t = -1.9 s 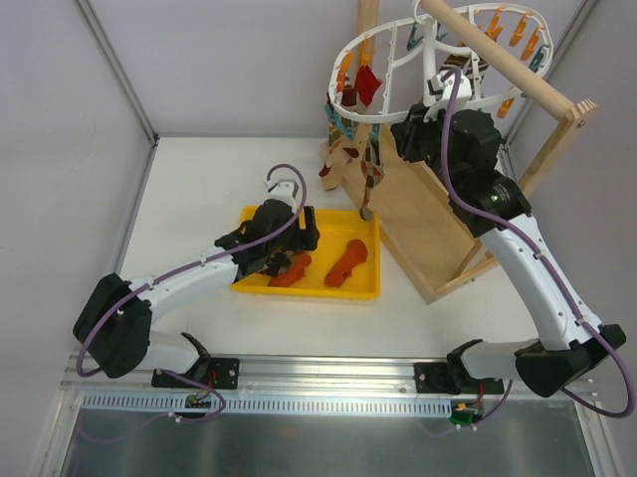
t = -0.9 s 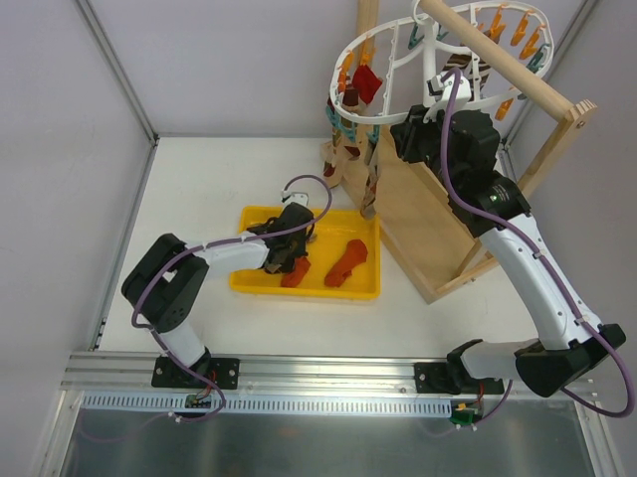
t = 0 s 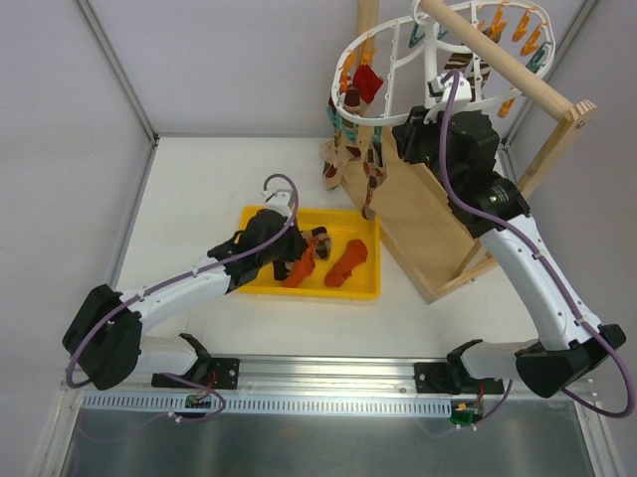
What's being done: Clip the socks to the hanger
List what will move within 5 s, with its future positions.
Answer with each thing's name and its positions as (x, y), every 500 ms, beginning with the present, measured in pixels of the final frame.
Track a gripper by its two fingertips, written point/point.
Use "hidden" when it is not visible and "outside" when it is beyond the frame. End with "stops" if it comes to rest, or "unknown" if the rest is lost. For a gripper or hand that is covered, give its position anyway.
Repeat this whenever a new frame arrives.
tan and red argyle sock: (305, 249) (297, 252) (297, 254) (299, 254) (302, 254) (313, 235) (311, 243) (302, 266) (302, 273) stops
dark brown argyle sock: (309, 245) (306, 240) (305, 241) hidden hidden (308, 258) stops
orange sock: (301, 263) (282, 259) (277, 265) (276, 265) (272, 265) (270, 264) (270, 263) (270, 263) hidden hidden (273, 262)
robot's left gripper: (306, 243)/(307, 243) (265, 246)/(275, 245) (281, 223)/(311, 238) (304, 233)/(326, 253) (306, 242)/(314, 249) (319, 218)/(321, 219) (295, 254)/(299, 255) (273, 232)/(302, 243) (287, 249)/(304, 261) (289, 251)/(304, 267) (297, 252)/(298, 253)

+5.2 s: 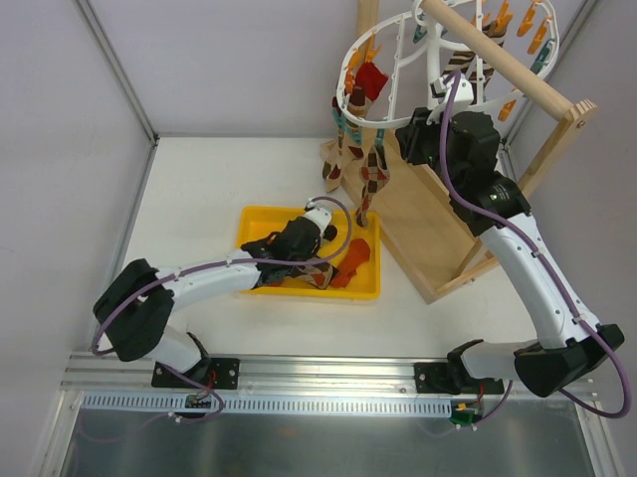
tan and red argyle sock: (306, 270) (300, 267) (299, 267) (299, 268) (300, 268) (300, 268) (308, 253) (327, 243) (359, 219) (367, 204) (367, 193)
robot's left gripper: (298, 245)/(300, 246) (294, 243)/(300, 245) (297, 249)/(308, 253) (300, 242)/(313, 252) (298, 245)/(310, 256) (303, 251)/(308, 255) (306, 240)/(307, 240) (337, 216)/(338, 217) (370, 195)/(371, 196) (380, 180)/(381, 181) (380, 169)/(381, 170)
robot's right gripper: (399, 131)/(407, 130) (396, 131)/(403, 130) (396, 131)/(404, 130) (397, 131)/(404, 130) (397, 131)/(405, 130) (397, 131)/(405, 130) (395, 131)/(403, 131) (387, 129)/(394, 129) stops

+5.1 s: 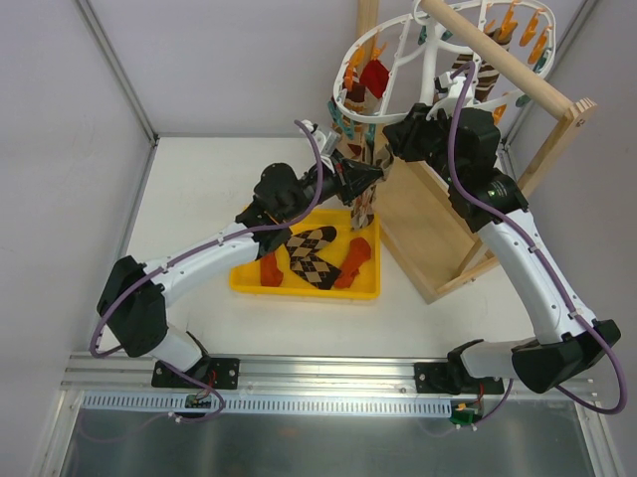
tan and red argyle sock: (367, 191) (366, 192) (366, 192) (367, 187) (368, 185) (369, 185) (372, 186) (392, 191) (404, 177) (401, 171) (399, 171)
robot's left gripper: (381, 168)/(382, 169) (380, 169)/(381, 170) (378, 167)/(379, 168) (381, 165)/(381, 166) (382, 159)/(383, 160) (384, 154)/(385, 155) (385, 155)/(386, 155) (369, 154)/(379, 162) (326, 155)/(351, 171) (273, 202)/(305, 210) (261, 238)/(291, 239)
robot's right gripper: (386, 129)/(393, 128) (386, 129)/(394, 128) (386, 129)/(393, 128) (386, 129)/(393, 128) (386, 129)/(393, 128) (386, 129)/(393, 128) (372, 131)/(398, 129) (367, 147)/(400, 146) (396, 173)/(434, 176) (399, 219)/(434, 220) (375, 238)/(406, 227)

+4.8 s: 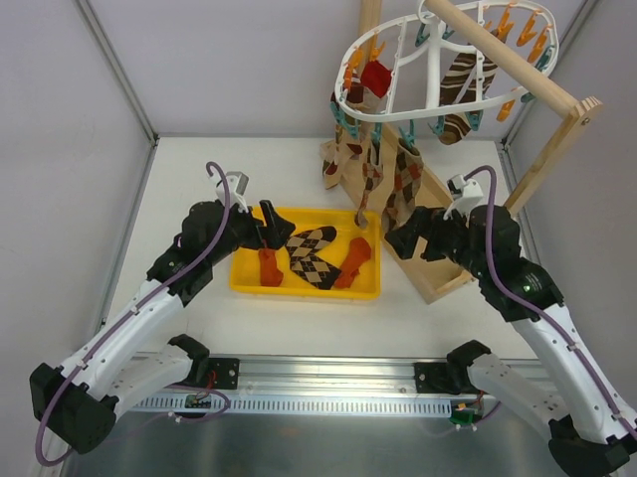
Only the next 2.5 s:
tan and red argyle sock: (402, 185) (400, 171) stops
robot's left gripper: (263, 221)/(294, 224) (252, 234)/(282, 231) (251, 211)/(281, 213) (232, 233)/(262, 235) (234, 238)/(265, 238) (235, 239)/(266, 239)
robot's right gripper: (387, 234)/(419, 230) (371, 231)/(402, 214) (389, 209)/(424, 184) (416, 263)/(448, 243) (401, 259)/(433, 242) (393, 252)/(425, 236)

